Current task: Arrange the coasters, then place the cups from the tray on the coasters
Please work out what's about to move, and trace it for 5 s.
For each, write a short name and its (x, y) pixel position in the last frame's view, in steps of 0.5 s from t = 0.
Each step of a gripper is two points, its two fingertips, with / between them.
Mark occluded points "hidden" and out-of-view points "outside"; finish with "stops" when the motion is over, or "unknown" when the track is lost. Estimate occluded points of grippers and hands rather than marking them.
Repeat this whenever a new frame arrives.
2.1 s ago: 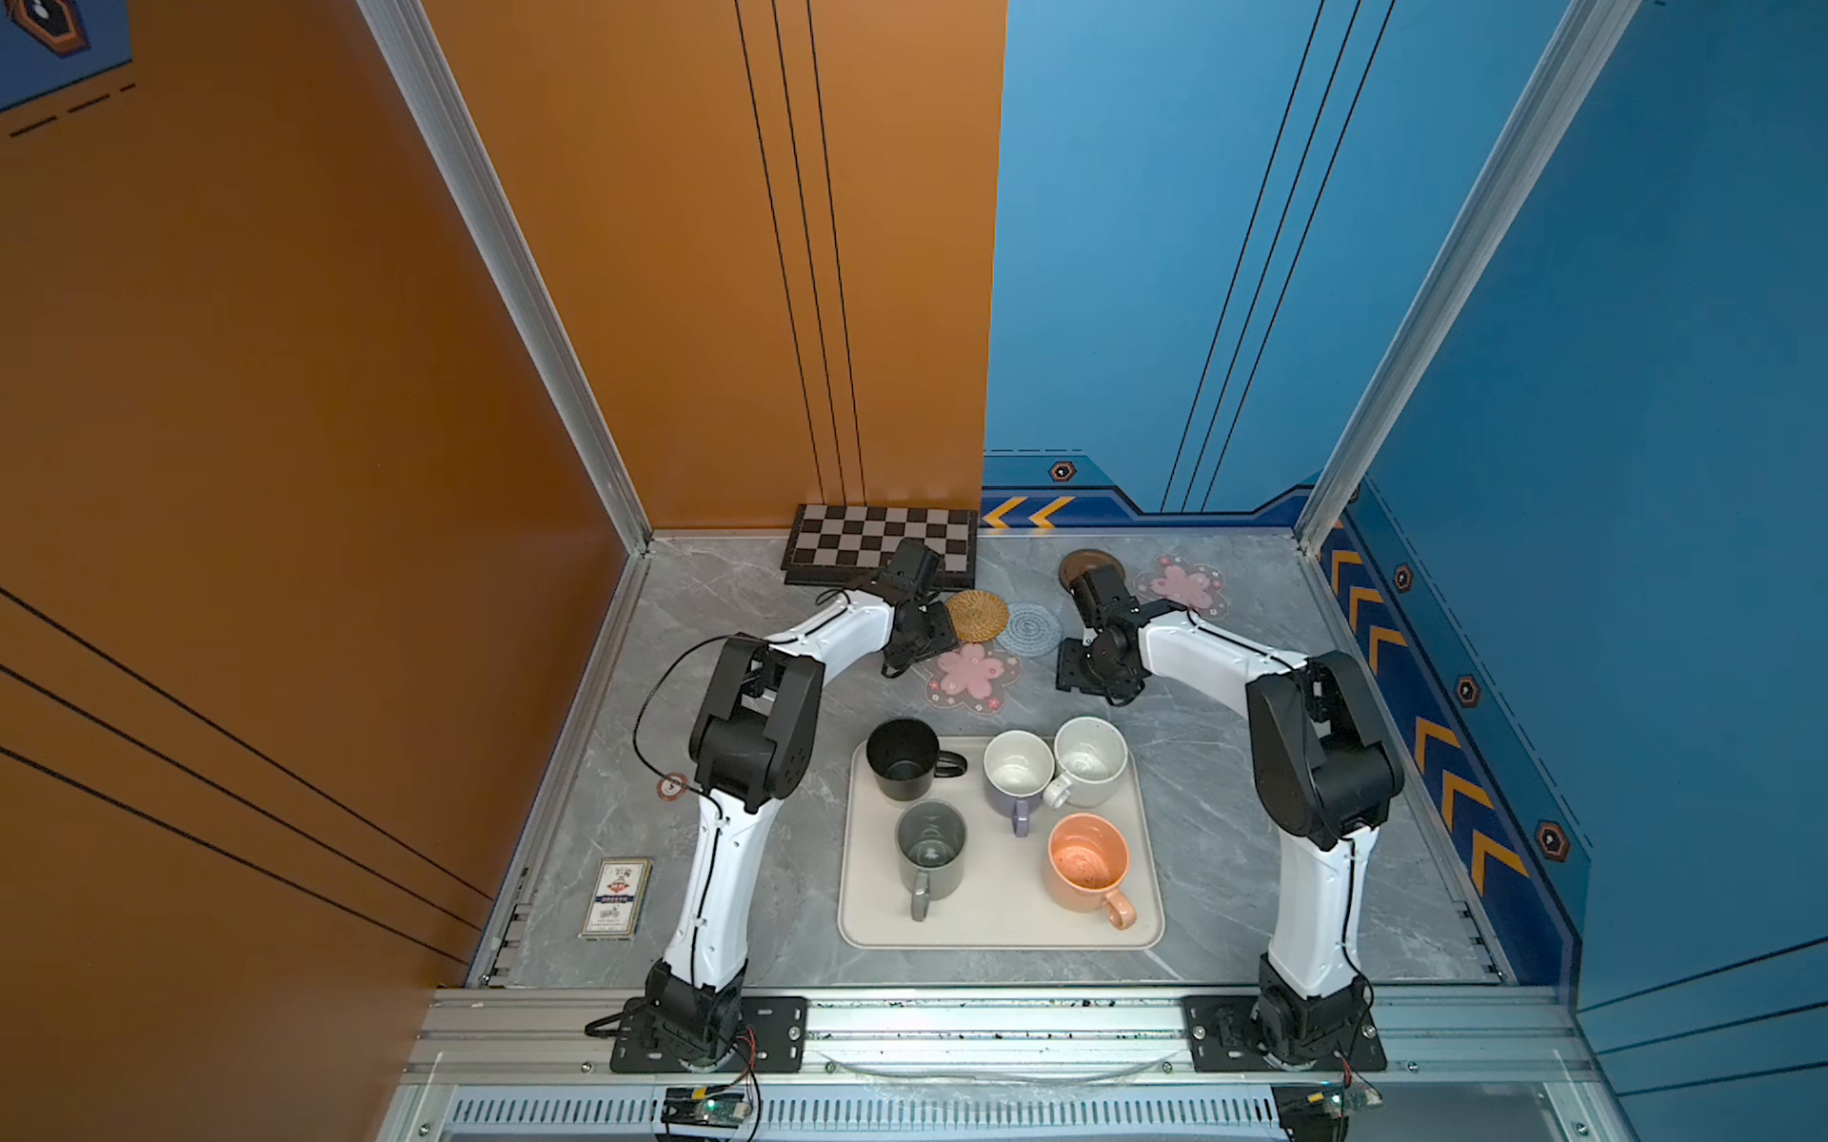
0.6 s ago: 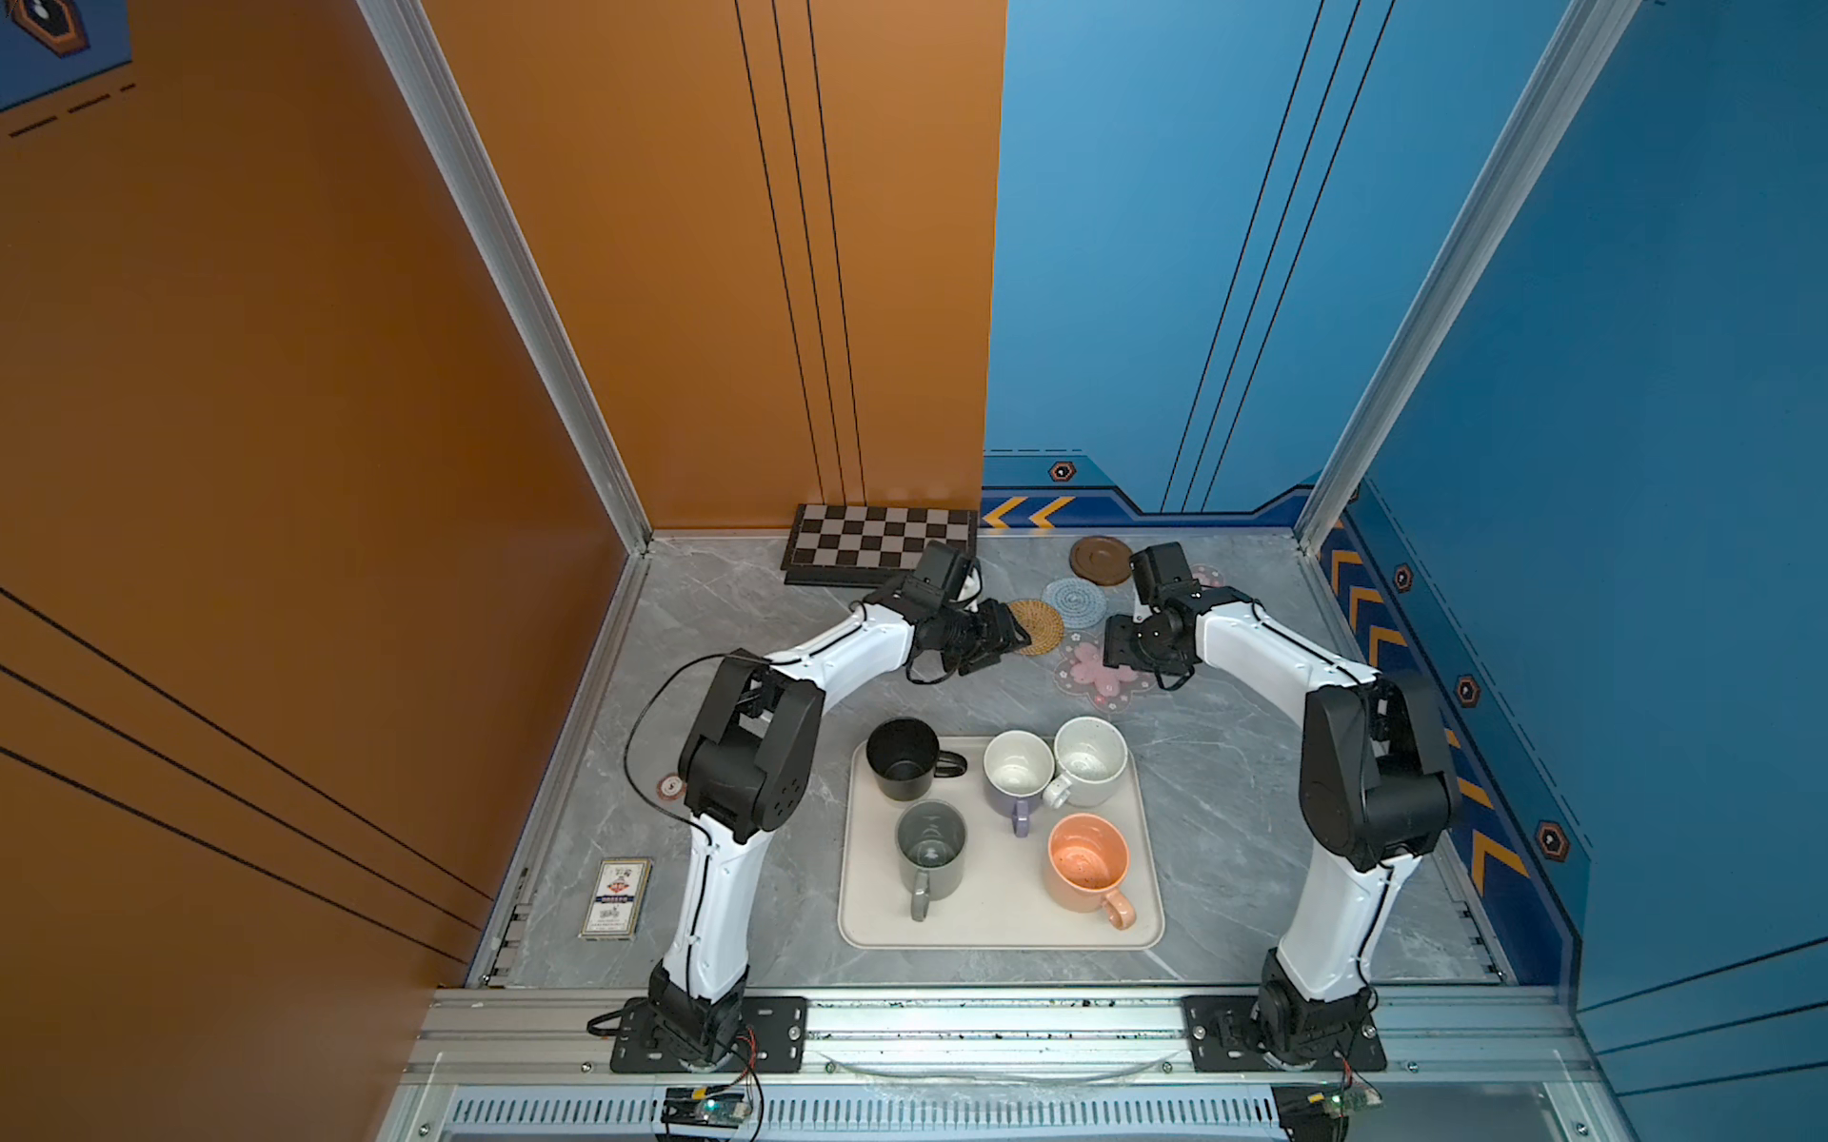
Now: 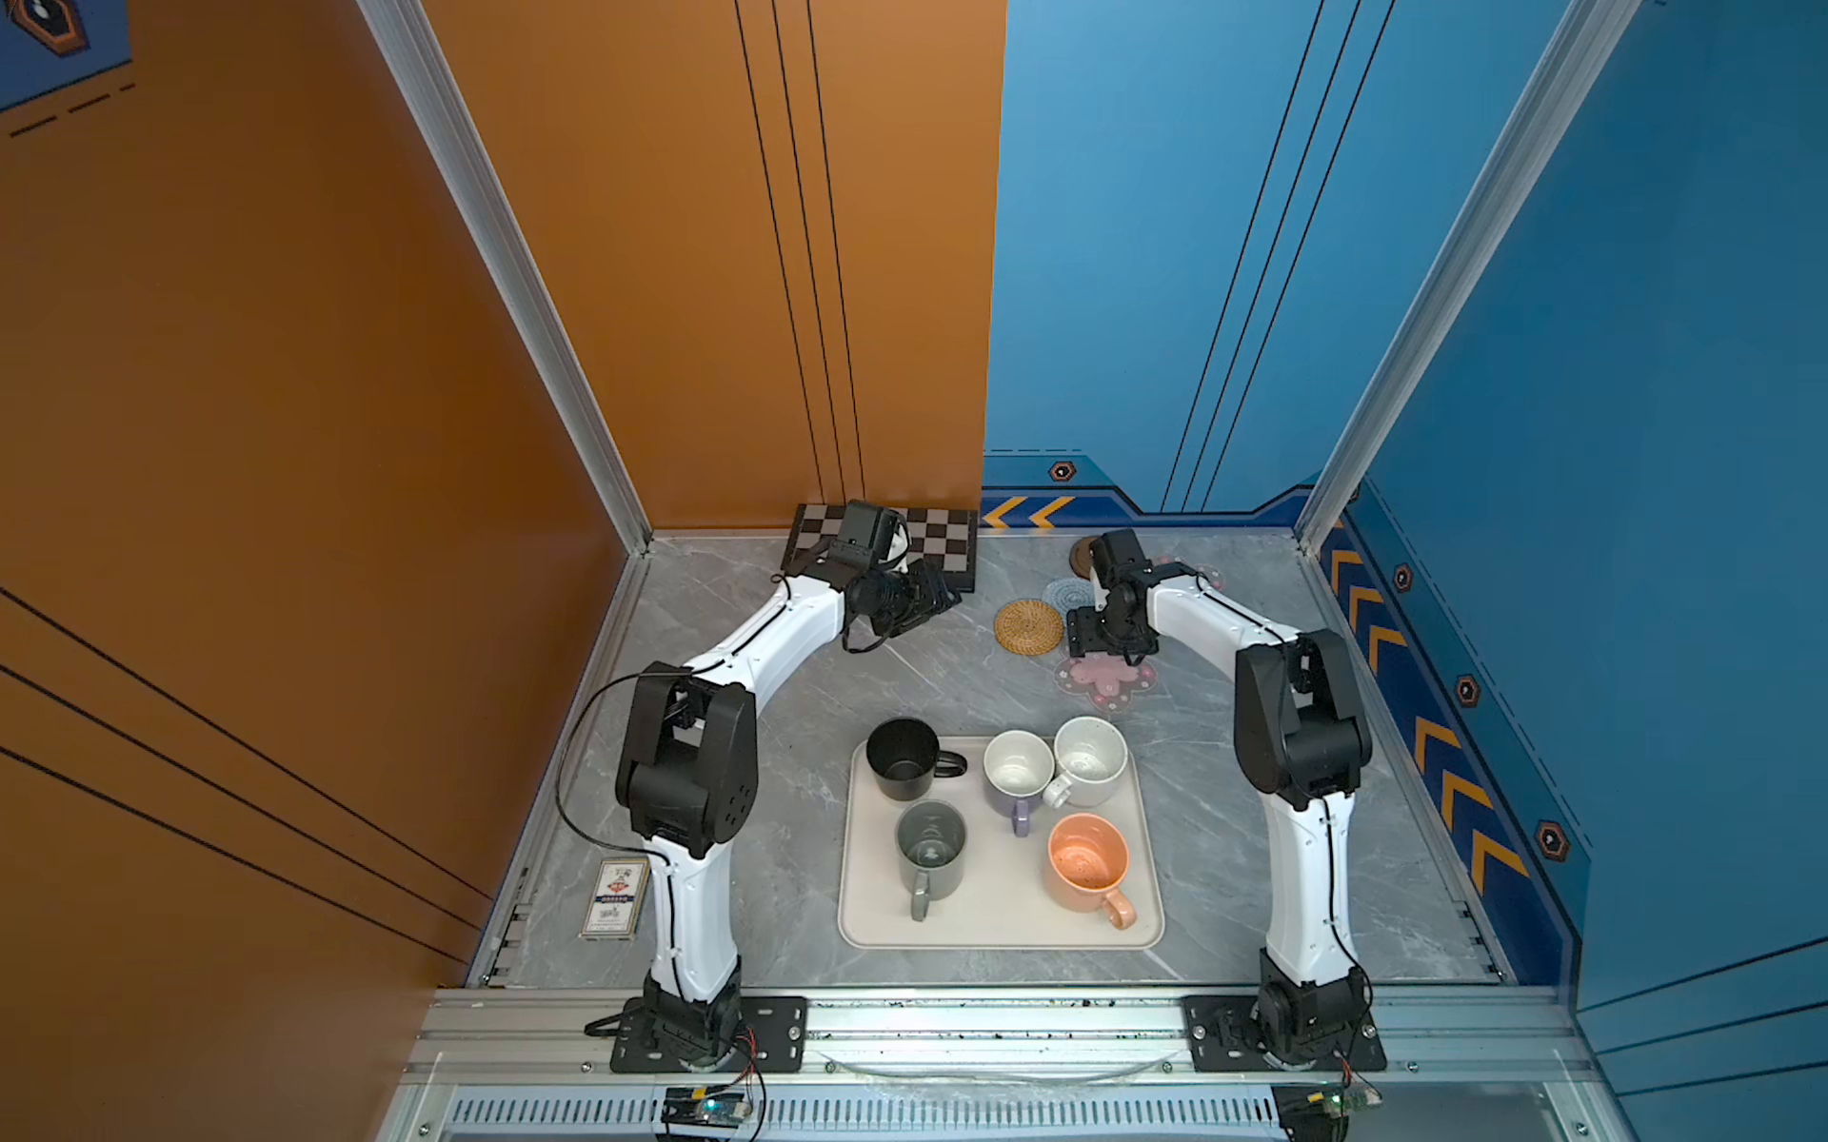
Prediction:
pink flower-shaped coaster: (1105, 674) (1107, 672) (1108, 671) (1109, 673) (1130, 688) (1156, 698) stops
robot's left gripper: (928, 614)/(959, 597) (910, 609)/(940, 592) (905, 611)/(935, 593) (907, 616)/(935, 597) (909, 619)/(937, 600) (908, 619)/(937, 600) (907, 639)/(938, 620) stops
robot's right gripper: (1074, 645)/(1123, 644) (1055, 648)/(1102, 632) (1068, 640)/(1112, 625) (1062, 644)/(1104, 627) (1091, 663)/(1131, 648) (1132, 666)/(1180, 656) (1128, 691)/(1181, 681) (1115, 703)/(1167, 693) (1122, 715)/(1174, 706) stops

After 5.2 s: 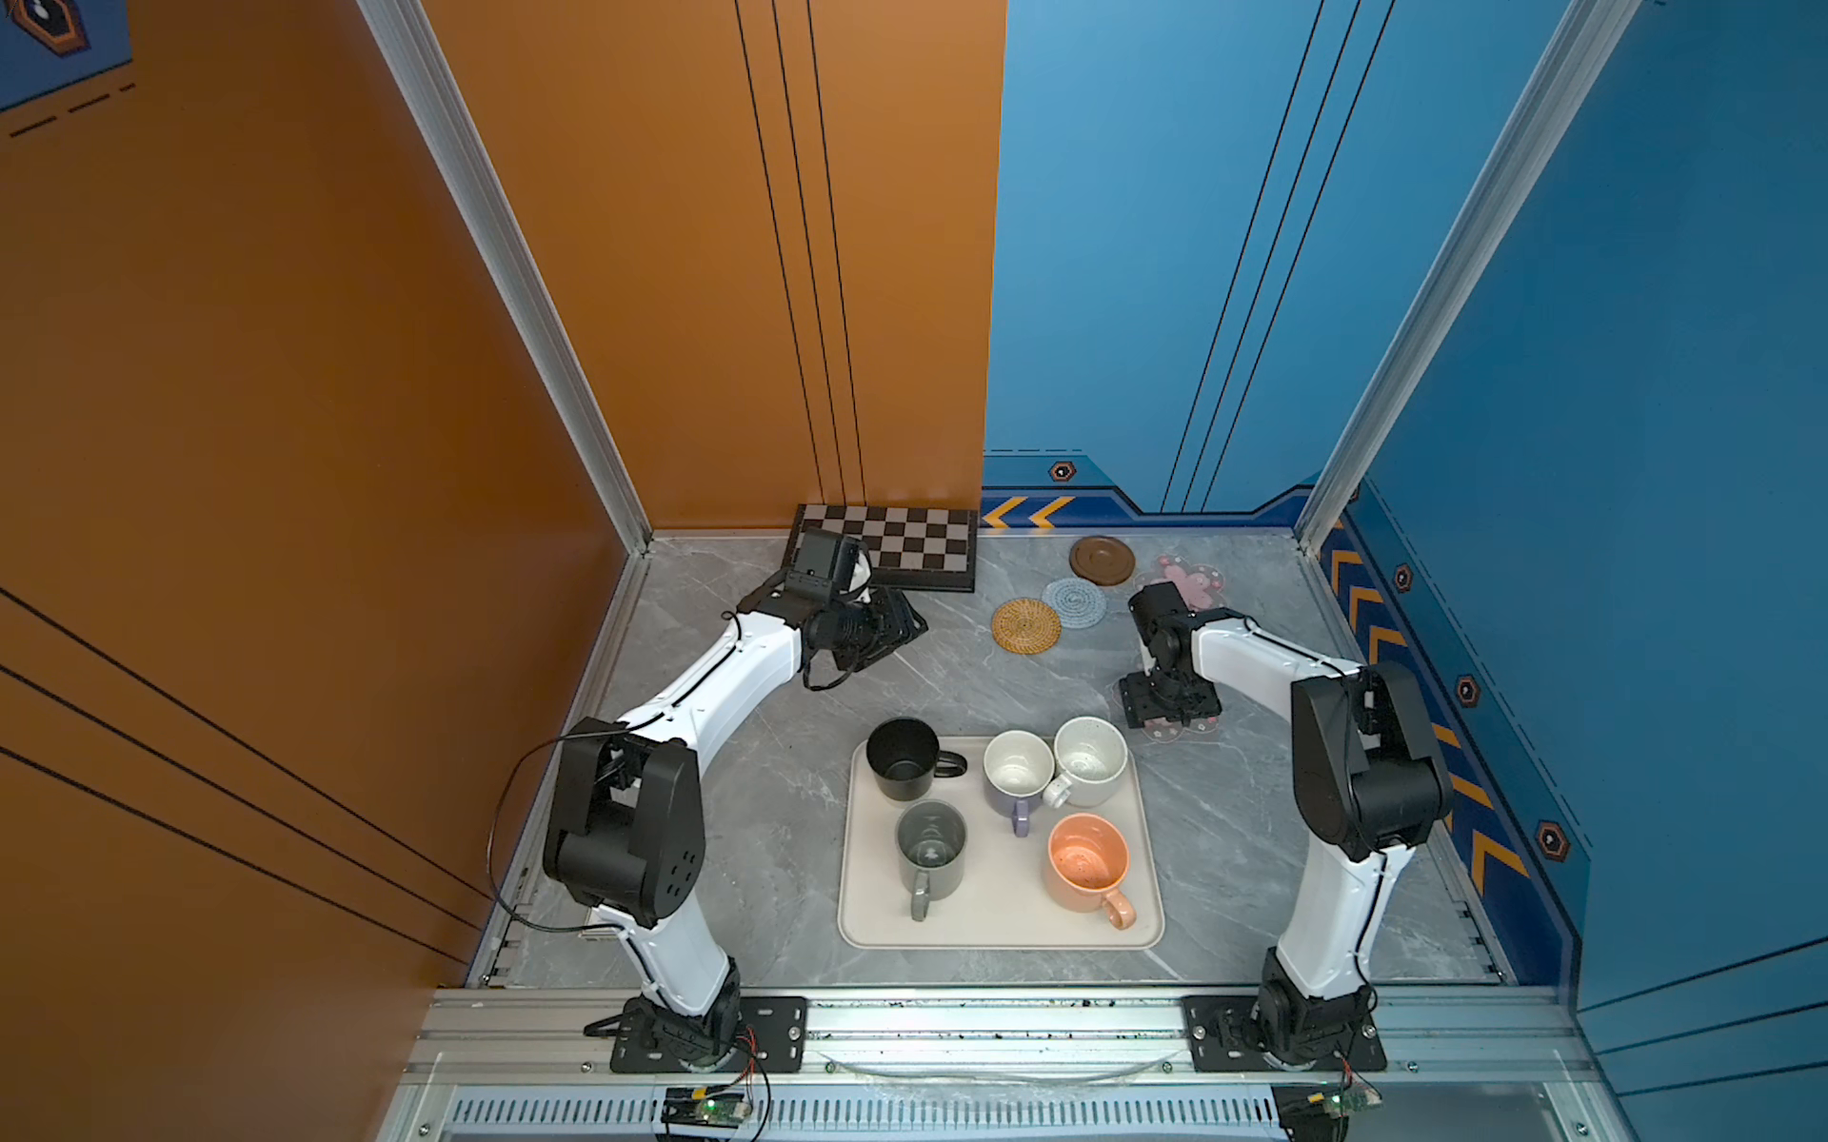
pink flower-shaped coaster: (1168, 699) (1171, 697) (1174, 694) (1177, 691) (1177, 691) (1217, 705) stops
robot's right gripper: (1139, 720)/(1190, 712) (1153, 713)/(1206, 710) (1144, 656)/(1194, 654) (1127, 663)/(1177, 654) (1138, 667)/(1188, 655) (1179, 677)/(1230, 671) (1201, 683)/(1254, 680) (1214, 677)/(1271, 680) (1212, 728)/(1269, 742) (1216, 760)/(1278, 777) (1227, 760)/(1294, 780)

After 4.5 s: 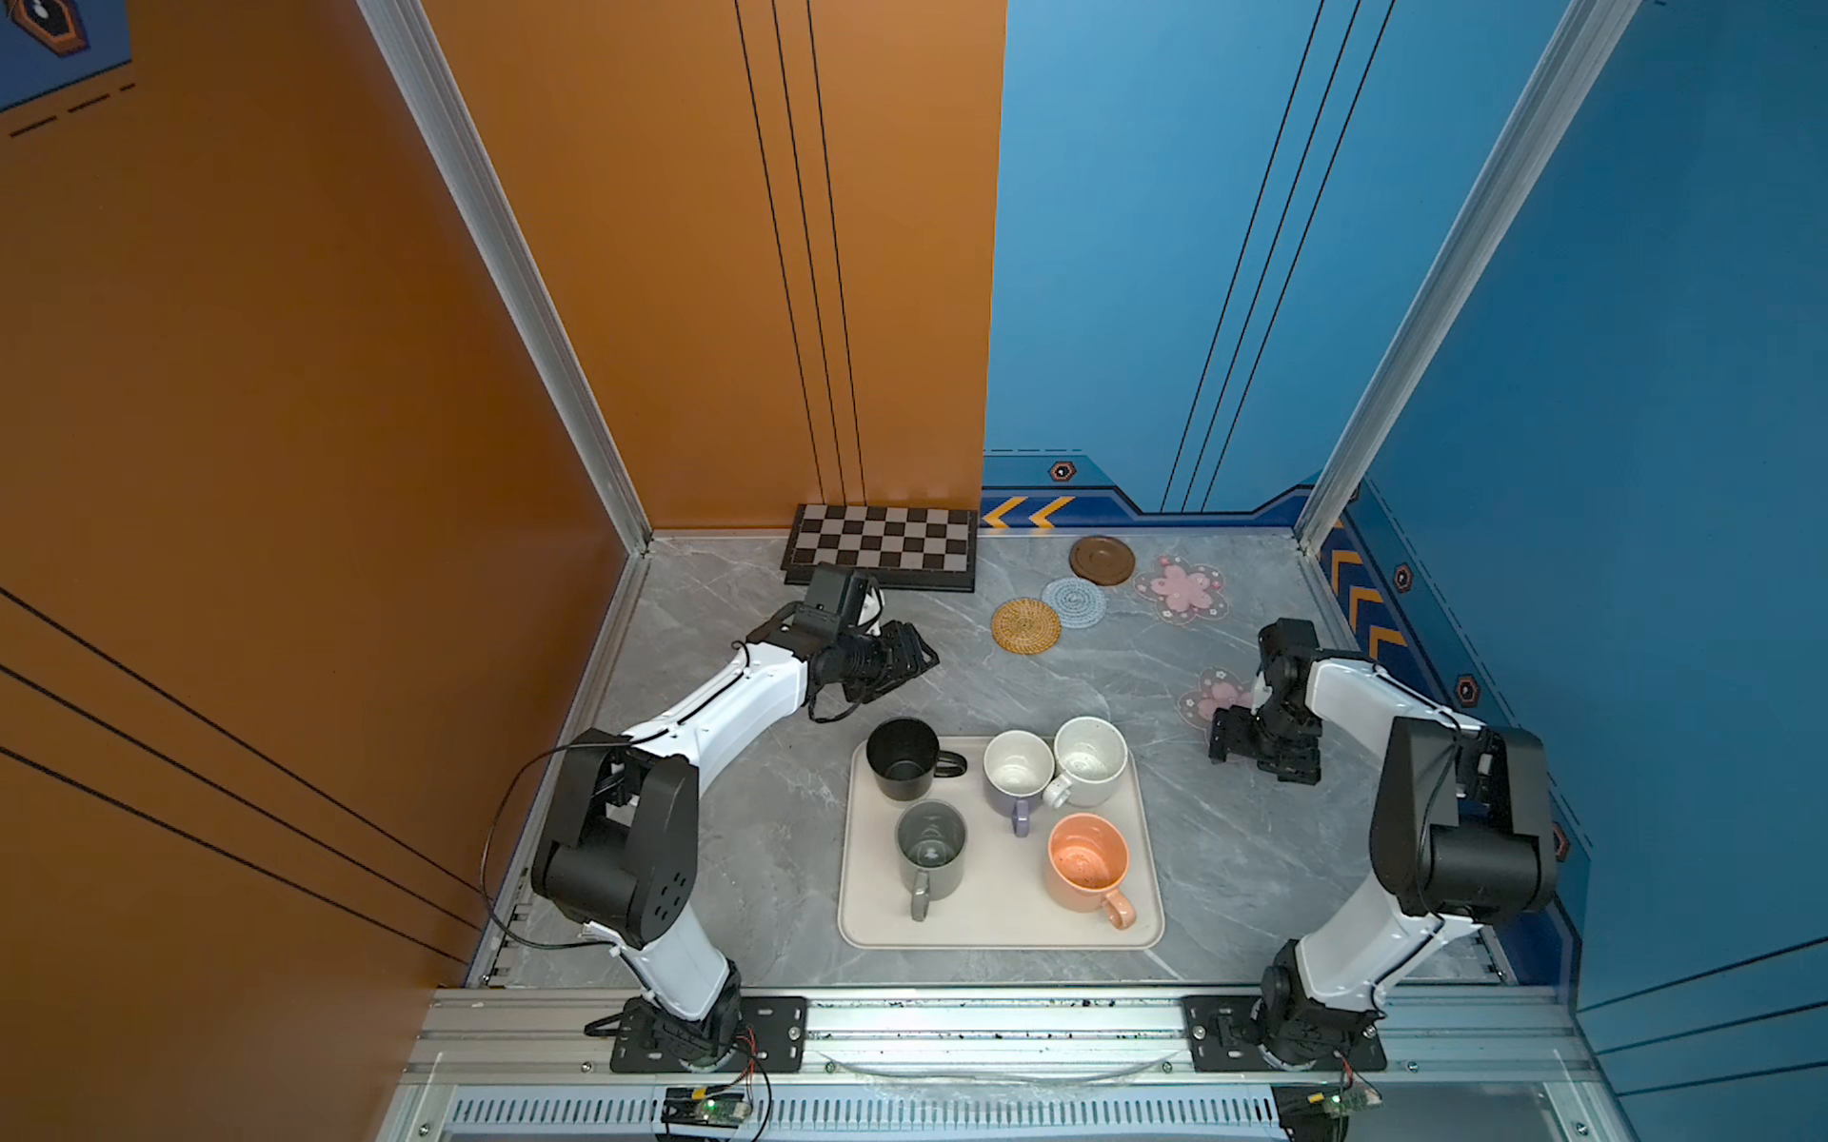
robot's right gripper: (1216, 760)/(1278, 777) (1227, 760)/(1294, 780) (1225, 759)/(1291, 774) (1216, 747)/(1280, 759) (1204, 738)/(1267, 747) (1189, 724)/(1249, 731) (1180, 683)/(1241, 689) (1154, 673)/(1212, 674) (1158, 667)/(1216, 667) (1175, 666)/(1232, 668) (1191, 663)/(1249, 666)

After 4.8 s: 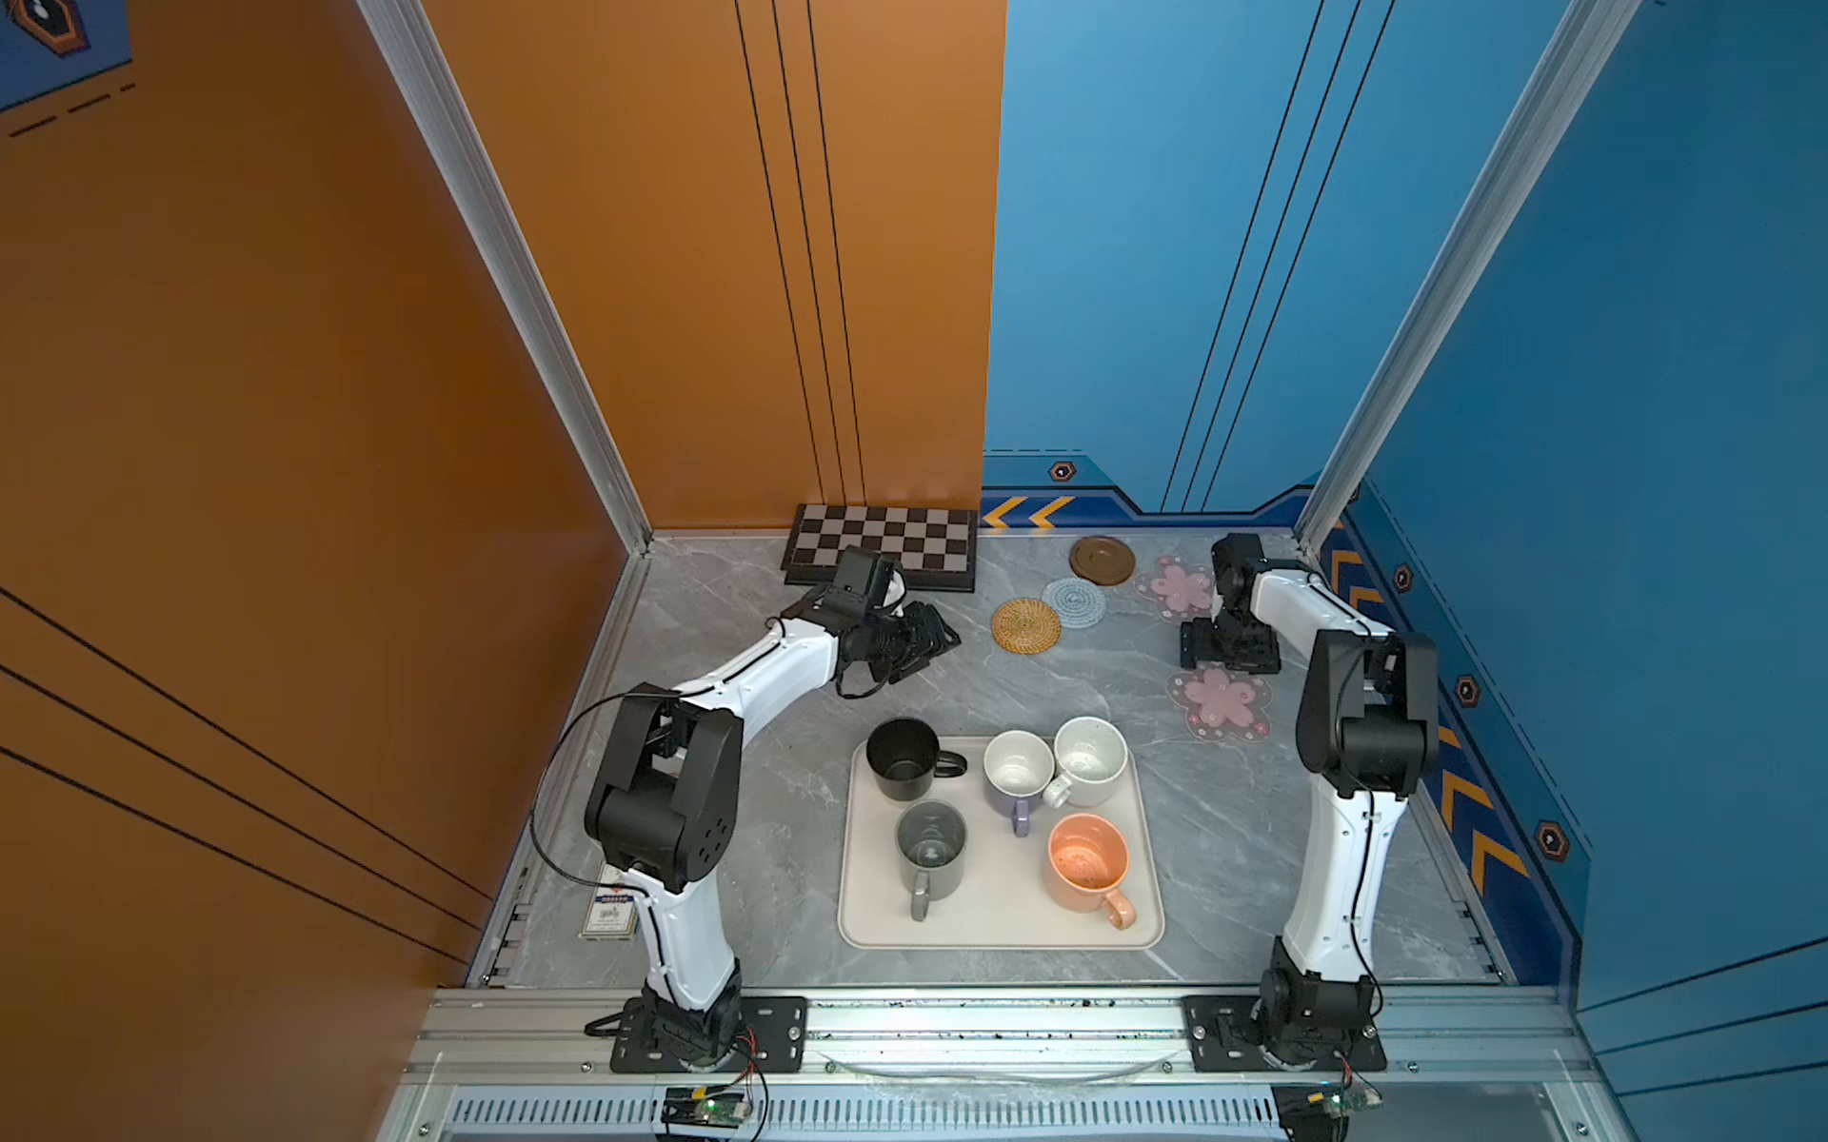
robot's left gripper: (931, 660)/(960, 641) (933, 662)/(962, 643) (926, 666)/(956, 648) (912, 671)/(941, 652) (912, 671)/(941, 652) (917, 675)/(947, 657) (917, 675)/(947, 657) (915, 675)/(945, 656) (916, 676)/(946, 657) (958, 641)/(988, 628) (1004, 604)/(1026, 591)
robot's right gripper: (1191, 666)/(1248, 670) (1210, 648)/(1272, 654) (1188, 726)/(1250, 736) (1175, 733)/(1234, 749) (1181, 722)/(1238, 739) (1183, 714)/(1239, 729) (1186, 713)/(1241, 733) (1187, 703)/(1239, 727) (1185, 699)/(1238, 726) (1197, 657)/(1251, 687) (1152, 614)/(1200, 635)

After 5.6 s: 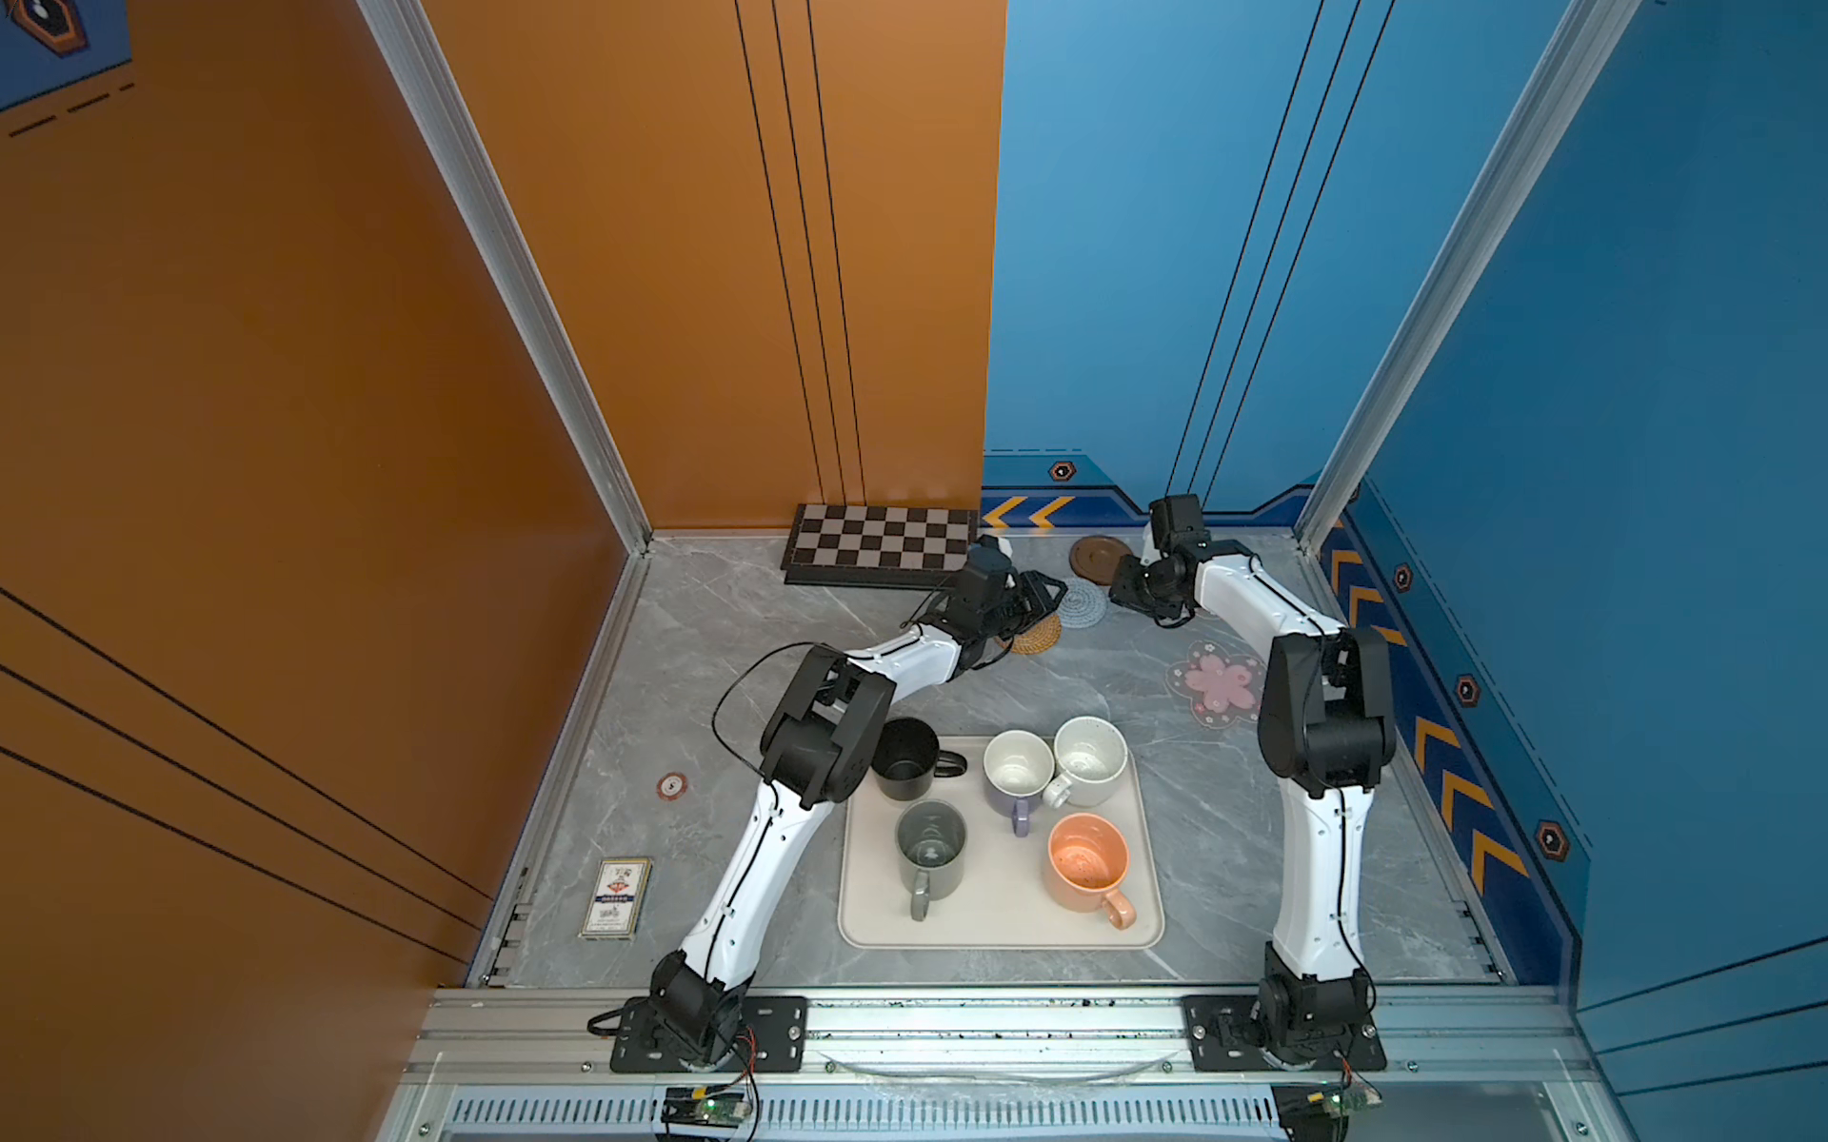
tan woven round coaster: (1025, 625) (1025, 625) (1008, 639) (998, 650) stops
robot's left gripper: (1049, 598)/(1066, 585) (990, 596)/(1005, 582) (953, 577)/(968, 562) (947, 577)/(961, 562) (949, 576)/(964, 561) (950, 580)/(964, 565) (944, 582)/(958, 567) (940, 588)/(955, 573) stops
robot's right gripper: (1111, 592)/(1131, 600) (1066, 591)/(1083, 597) (1043, 601)/(1060, 606) (1047, 626)/(1068, 631) (1092, 563)/(1117, 571) (1088, 561)/(1105, 567) (1083, 556)/(1101, 564) (1079, 554)/(1096, 561) (1074, 570)/(1089, 577) (1067, 580)/(1082, 586) (1052, 583)/(1068, 589)

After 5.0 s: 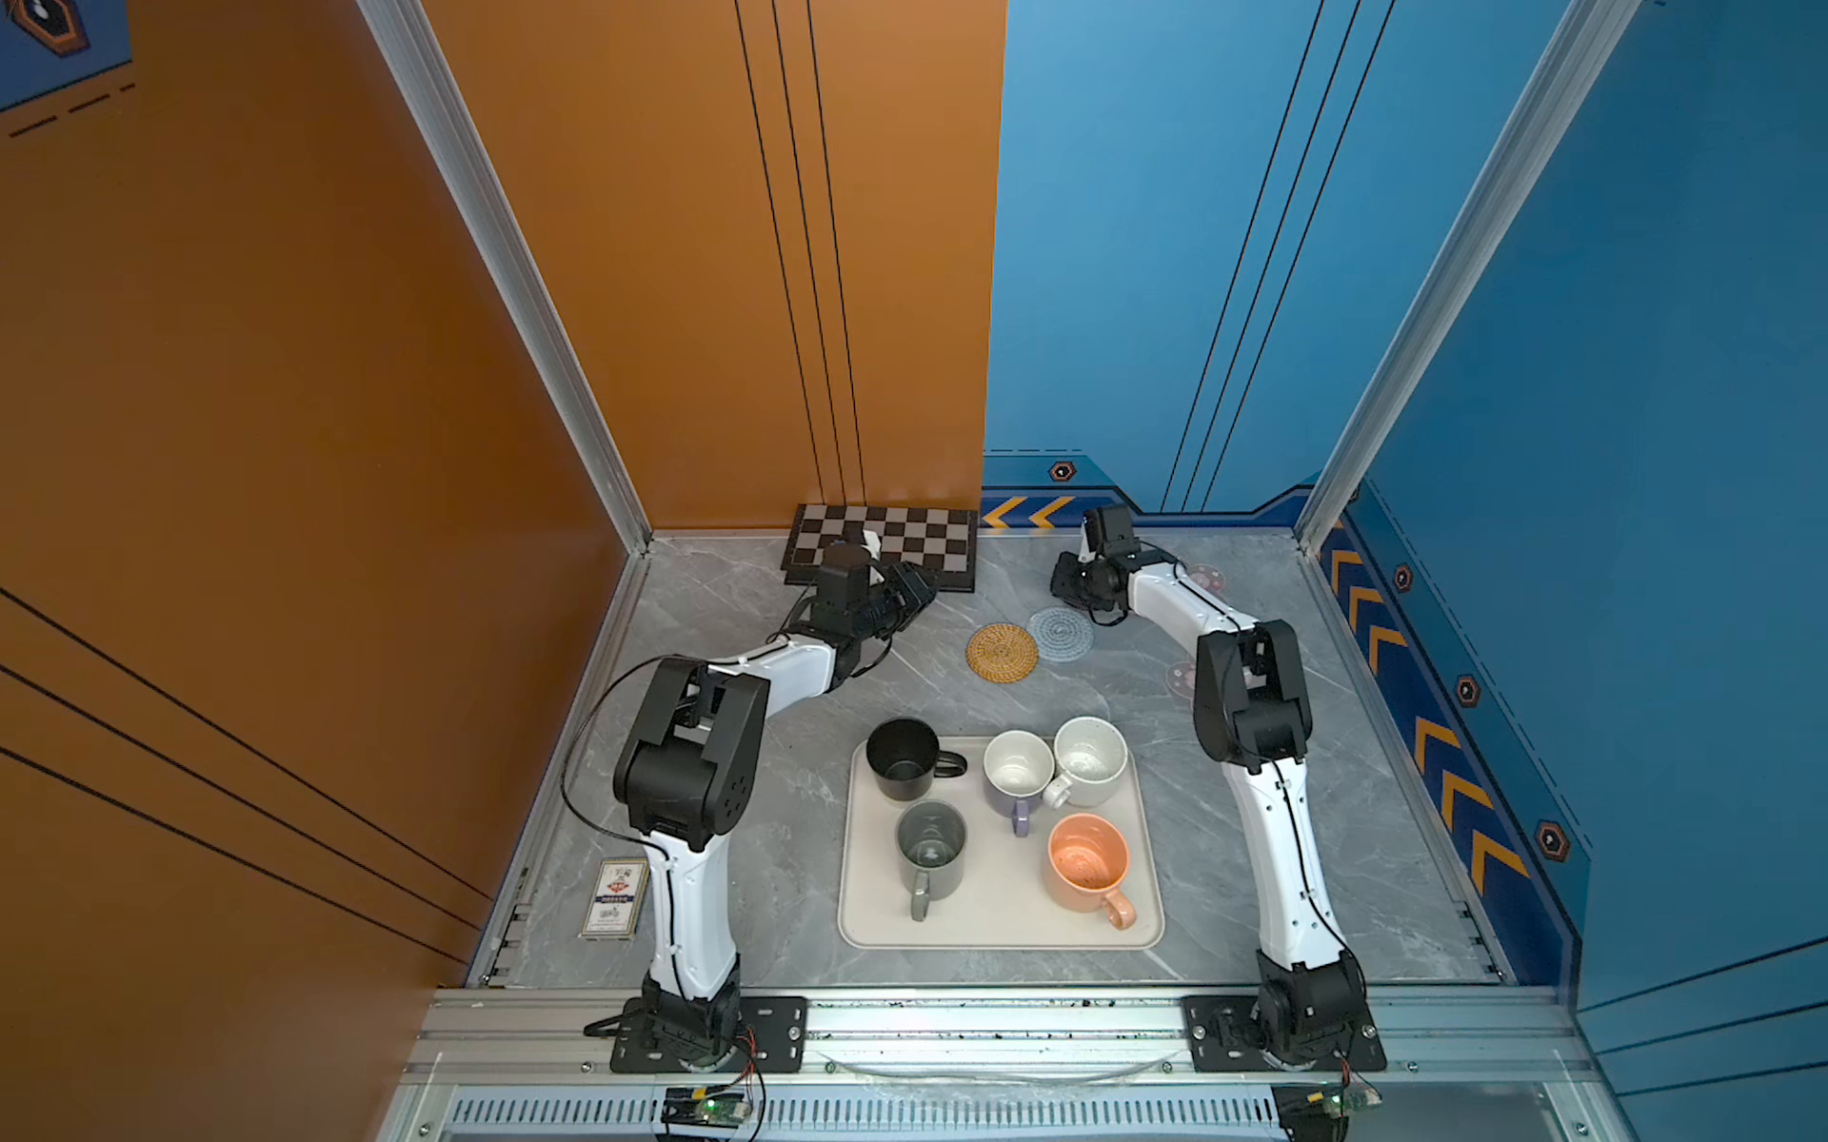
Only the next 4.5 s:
light blue round coaster: (1060, 634) (1060, 634) (1060, 634) (1060, 634) (1060, 634) (1060, 634) (1060, 634) (1074, 643) (1108, 645) (1105, 648)
robot's left gripper: (927, 589)/(942, 573) (927, 596)/(942, 580) (940, 622)/(958, 609) (947, 633)/(967, 620) (953, 639)/(973, 627) (956, 641)/(977, 629) (956, 648)/(976, 635) (954, 646)/(974, 634) (962, 661)/(985, 651) (985, 683)/(1008, 675)
robot's right gripper: (1052, 583)/(1068, 589) (1064, 592)/(1091, 601) (1053, 645)/(1079, 650) (1053, 646)/(1077, 650) (1085, 650)/(1108, 656) (1088, 644)/(1104, 648) (1047, 619)/(1060, 622) (1062, 632)/(1074, 635) (1105, 634)/(1117, 637) (1097, 636)/(1109, 639)

